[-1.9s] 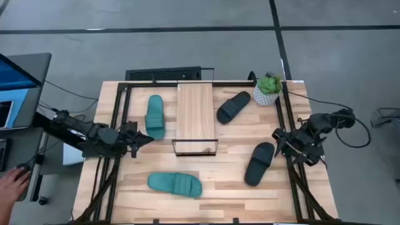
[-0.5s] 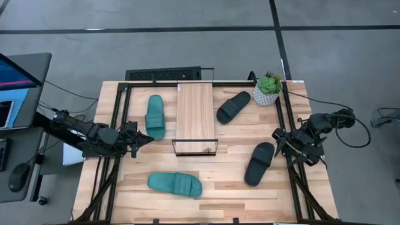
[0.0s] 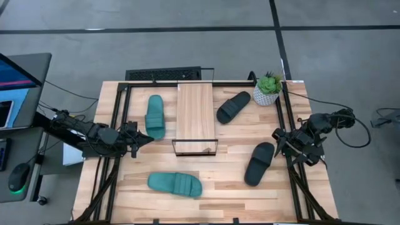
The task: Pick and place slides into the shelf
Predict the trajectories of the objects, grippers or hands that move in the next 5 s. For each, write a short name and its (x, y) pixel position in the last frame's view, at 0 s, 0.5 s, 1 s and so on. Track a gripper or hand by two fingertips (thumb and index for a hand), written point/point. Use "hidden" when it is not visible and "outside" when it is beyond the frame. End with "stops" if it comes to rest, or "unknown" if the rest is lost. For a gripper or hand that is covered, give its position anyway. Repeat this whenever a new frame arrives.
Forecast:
robot's left gripper: (154, 139)/(154, 140) (154, 134)/(154, 134) (152, 123)/(152, 123) (150, 119)/(150, 119) (151, 121)/(151, 121) (151, 122)/(152, 122) (152, 122)/(152, 123) stops
robot's right gripper: (286, 168)/(274, 158) (286, 168)/(274, 158) (286, 168)/(274, 158) (278, 161)/(268, 149) (274, 143)/(267, 131) (299, 124)/(287, 113) (298, 119)/(287, 109) (277, 107)/(278, 95) (254, 108)/(261, 98) (245, 118)/(252, 110) (238, 126)/(246, 118)

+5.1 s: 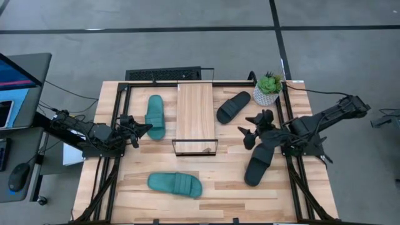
robot's right gripper: (238, 127)/(245, 119) (245, 133)/(251, 123) (269, 149)/(274, 140) (274, 156)/(276, 147) (268, 152)/(271, 142) (267, 160)/(270, 150) (266, 156)/(268, 147) (266, 156)/(267, 148) (266, 158)/(268, 150) (264, 157)/(266, 150) (264, 155)/(265, 153)

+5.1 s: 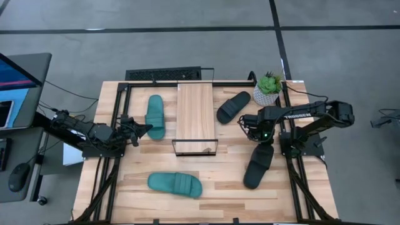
black slide sandal: (259, 166) (258, 167) (259, 167) (261, 170) (259, 167) (256, 160) (253, 152) (249, 140) (240, 110) (223, 89) (208, 86)
robot's left gripper: (153, 126)/(153, 126) (153, 126)/(153, 126) (153, 126)/(153, 126) (153, 126)/(153, 126) (154, 131)/(154, 131) (155, 131)/(155, 131) (159, 135)/(159, 135) (157, 129)/(157, 129) stops
robot's right gripper: (264, 155)/(264, 154) (263, 155)/(263, 155) (267, 157)/(267, 157) (268, 161)/(268, 161) (264, 157)/(264, 157) (263, 151)/(263, 151) (262, 143)/(262, 143) (263, 139)/(263, 139) (255, 108)/(255, 108) (237, 89)/(237, 89) (221, 84)/(221, 84)

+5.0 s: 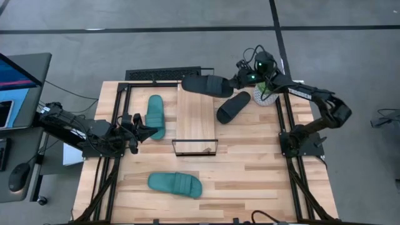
black slide sandal: (208, 86) (207, 85) (203, 87) (199, 88) (199, 85) (198, 83) (197, 86) stops
robot's right gripper: (221, 84)/(221, 84) (220, 83)/(220, 83) (212, 83)/(212, 83) (210, 86)/(210, 86) (210, 83)/(210, 83) (209, 80)/(209, 80) (205, 83)/(205, 83) (208, 83)/(208, 83) stops

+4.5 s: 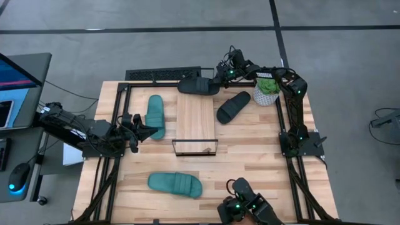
human hand: (234, 221)/(244, 214) (233, 220)/(245, 213) (233, 219)/(246, 211) (235, 218)/(248, 210) (238, 219)/(251, 211) (248, 220)/(262, 210) outside outside outside outside outside
robot's right gripper: (208, 84)/(208, 84) (207, 83)/(208, 84) (208, 81)/(210, 83) (210, 80)/(211, 83) (211, 83)/(212, 85) (216, 72)/(217, 74) (231, 63)/(229, 62) (240, 90)/(240, 86) (244, 100)/(246, 96) (240, 108)/(244, 105) (240, 117)/(243, 114)

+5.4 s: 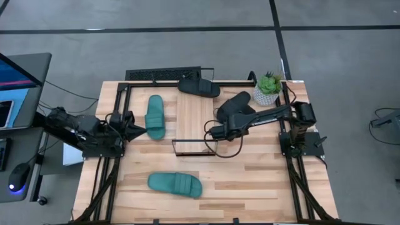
black slide sandal: (233, 108) (233, 108) (233, 108) (233, 108) (233, 108) (233, 108) (233, 107) (234, 105) (236, 108) (239, 113) (241, 117)
robot's left gripper: (147, 131)/(147, 131) (145, 130)/(145, 130) (146, 132)/(146, 132) (142, 129)/(142, 130) (124, 123)/(123, 124) (115, 122)/(115, 122) stops
robot's right gripper: (238, 120)/(241, 117) (243, 115)/(245, 111) (237, 114)/(239, 110) (231, 116)/(233, 113) (226, 119)/(231, 114) (227, 118)/(232, 113) (231, 116)/(236, 111) (230, 113)/(235, 108) (233, 114)/(234, 114) (239, 119)/(240, 118) (241, 127)/(241, 127)

